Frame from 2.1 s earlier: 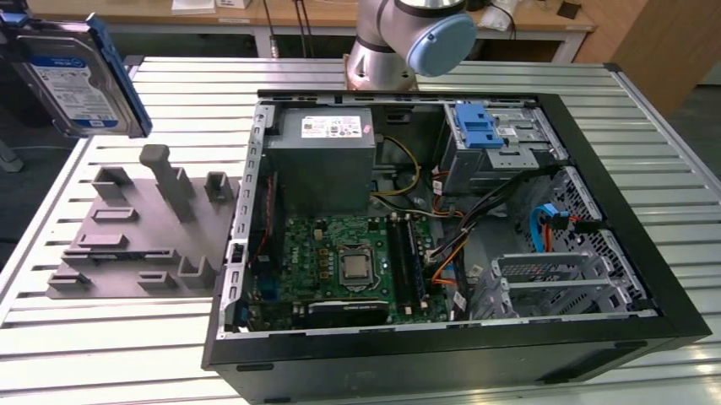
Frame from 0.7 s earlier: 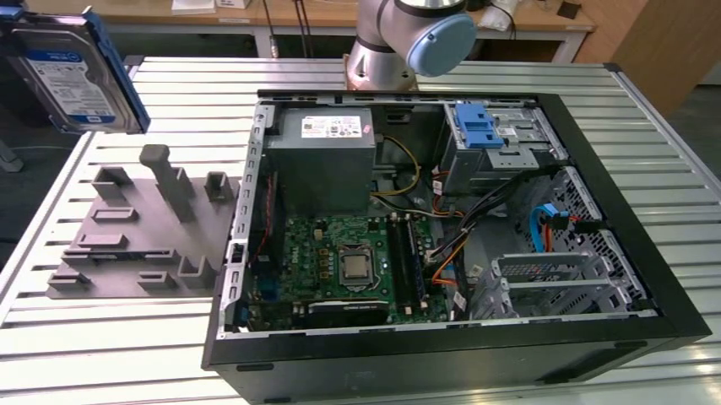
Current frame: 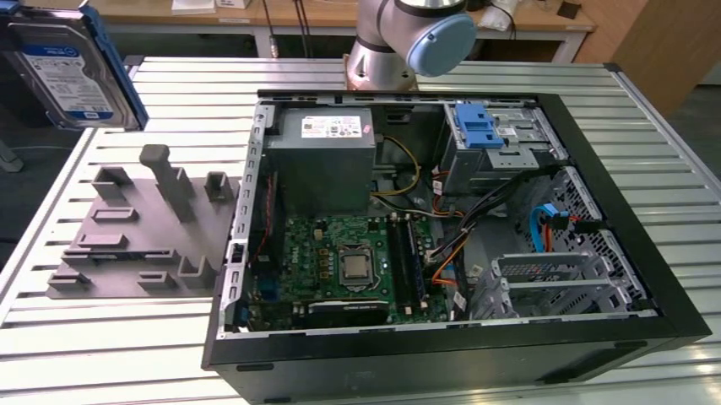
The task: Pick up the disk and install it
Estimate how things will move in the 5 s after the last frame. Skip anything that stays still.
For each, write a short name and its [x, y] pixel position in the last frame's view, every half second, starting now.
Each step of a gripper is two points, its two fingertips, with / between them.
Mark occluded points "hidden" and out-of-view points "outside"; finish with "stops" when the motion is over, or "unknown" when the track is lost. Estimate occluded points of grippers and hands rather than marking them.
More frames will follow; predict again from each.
hard disk in blue caddy: [71, 71] [69, 67] [67, 64] [65, 61] [63, 59] [61, 56] [59, 53] [58, 50] [56, 47] [54, 44] [52, 40]
gripper: [30, 36]/[17, 50] [28, 33]/[14, 46] [25, 29]/[11, 42] [23, 25]/[8, 38] [21, 22]/[6, 35] [19, 19]/[4, 32] [17, 16]/[2, 29] [15, 13]/outside [12, 9]/outside [9, 4]/outside [7, 0]/outside

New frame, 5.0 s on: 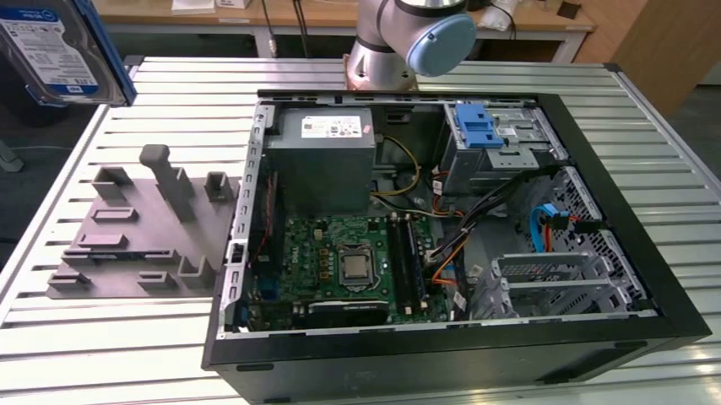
hard disk in blue caddy: [52, 40] [49, 37] [47, 34] [45, 32] [42, 28] [39, 24] [36, 18] [33, 15] [32, 15] [28, 17] [23, 20]
gripper: [7, 0]/outside outside outside outside outside outside outside outside outside outside outside

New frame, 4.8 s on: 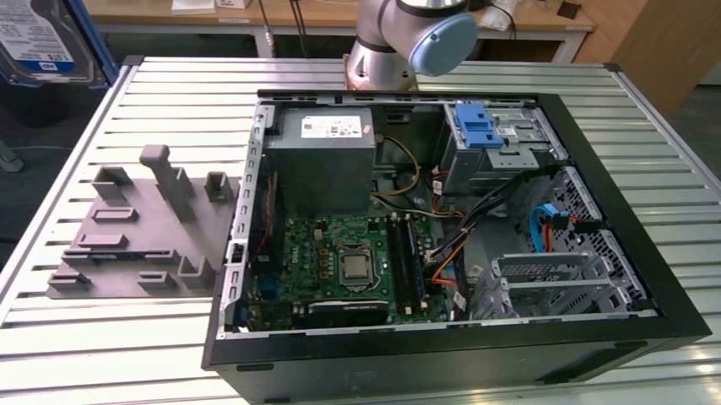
hard disk in blue caddy: [25, 19] [21, 21] [22, 23] [30, 23] [39, 24] [53, 25] [61, 28] [65, 30] [73, 34] [87, 35] [103, 36]
gripper: outside outside outside outside outside outside outside outside outside outside outside/[43, 0]

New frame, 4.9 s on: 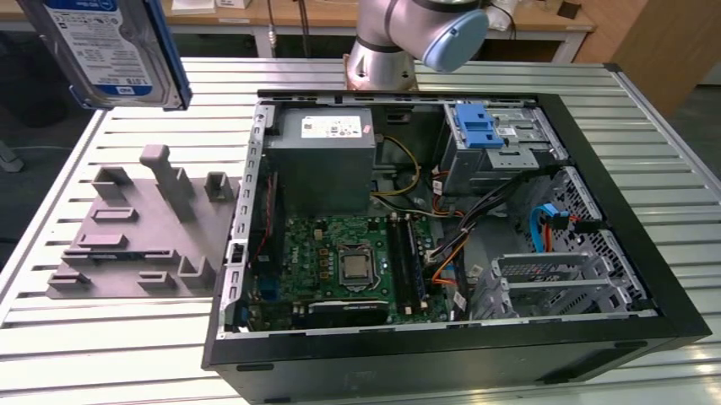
hard disk in blue caddy: [100, 36] [113, 37] [125, 37] [134, 37] [141, 37] [142, 37] [142, 37] [145, 39] [152, 40] [162, 42] [173, 43]
gripper: outside/[39, 0] outside/[56, 1] outside/[69, 1] outside/[80, 2] outside/[86, 2] outside/[87, 2] outside/[87, 2] outside/[89, 3] outside/[98, 5] outside/[111, 7] outside/[124, 8]

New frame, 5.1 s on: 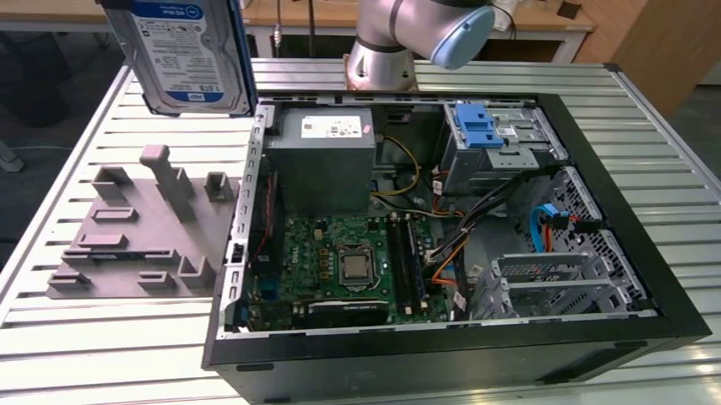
hard disk in blue caddy: [176, 43] [184, 43] [191, 44] [196, 46] [201, 48] [205, 50] [212, 52] [222, 54] [234, 56] [246, 58] [256, 59]
gripper: outside/[126, 9] outside/[136, 9] outside/[143, 9] outside/[150, 11] outside/[152, 15] [166, 3]/[155, 18] [176, 4]/[166, 19] [188, 5]/[178, 21] [199, 8]/[190, 23] [209, 10]/[200, 26] [219, 11]/[211, 27]

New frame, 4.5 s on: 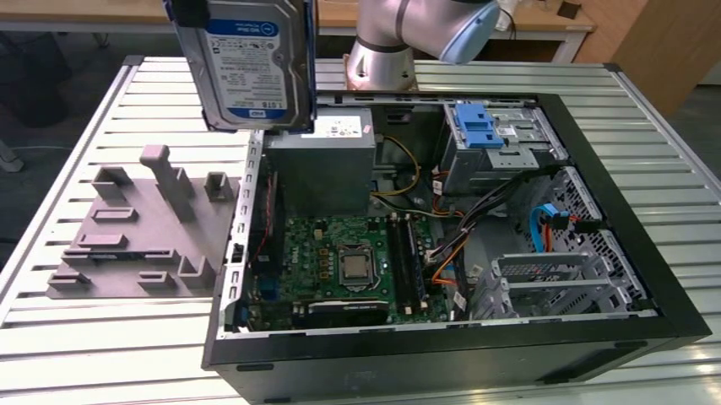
hard disk in blue caddy: [246, 58] [256, 59] [266, 60] [277, 61] [288, 62] [299, 62] [310, 63] [320, 63] [330, 64] [339, 64] [349, 64]
gripper: [209, 10]/[200, 26] [219, 11]/[211, 27] [230, 12]/[223, 28] [239, 13]/[233, 29] [249, 13]/[243, 29] [261, 14]/[255, 30] [272, 15]/[267, 31] [282, 16]/[277, 32] [292, 16]/[288, 33] [302, 17]/[299, 33] [311, 18]/[309, 34]

